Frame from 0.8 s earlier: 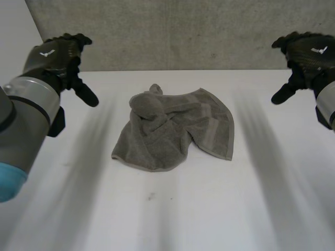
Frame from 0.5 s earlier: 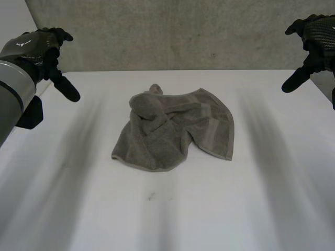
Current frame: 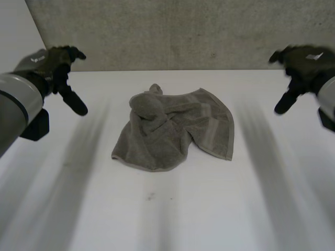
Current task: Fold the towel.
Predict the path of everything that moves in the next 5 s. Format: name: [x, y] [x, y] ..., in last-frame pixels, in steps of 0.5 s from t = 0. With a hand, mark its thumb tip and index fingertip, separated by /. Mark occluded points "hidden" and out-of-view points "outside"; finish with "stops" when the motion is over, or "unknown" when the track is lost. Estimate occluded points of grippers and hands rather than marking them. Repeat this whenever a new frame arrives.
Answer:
gray towel: [173, 129] [173, 129] [174, 123] [180, 116] [204, 105] [213, 105] [183, 155] [172, 88] [170, 76] [173, 142] [172, 128]
left robot hand: [84, 112]/[84, 58] [103, 151]/[107, 106] [112, 167]/[119, 126] [120, 167]/[128, 130] [134, 156]/[141, 135] [104, 111]/[110, 99] [84, 147]/[91, 140] [71, 79]/[75, 72] [80, 84]/[83, 76] [83, 155]/[87, 146] [68, 132]/[72, 122]
right robot hand: [277, 111]/[271, 61] [222, 139]/[217, 101] [208, 118]/[204, 95] [220, 83]/[216, 70] [235, 61]/[231, 47] [267, 54]/[262, 40] [265, 160]/[255, 150] [271, 103]/[263, 92] [258, 90]/[249, 78] [251, 156]/[238, 145] [264, 139]/[250, 127]

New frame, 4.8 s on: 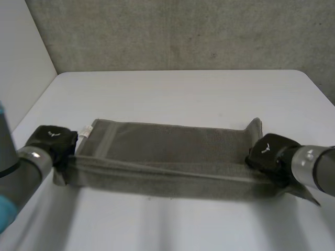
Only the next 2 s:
gray towel: [175, 159] [167, 81] [164, 53] [170, 102] [173, 131]
left robot hand: [69, 161]/[73, 152] [66, 88]/[70, 77] [67, 65]/[71, 53] [75, 114]/[79, 103] [80, 143]/[83, 134]
right robot hand: [263, 172]/[248, 162] [266, 90]/[253, 75] [268, 67]/[257, 47] [269, 134]/[259, 111] [270, 174]/[261, 149]

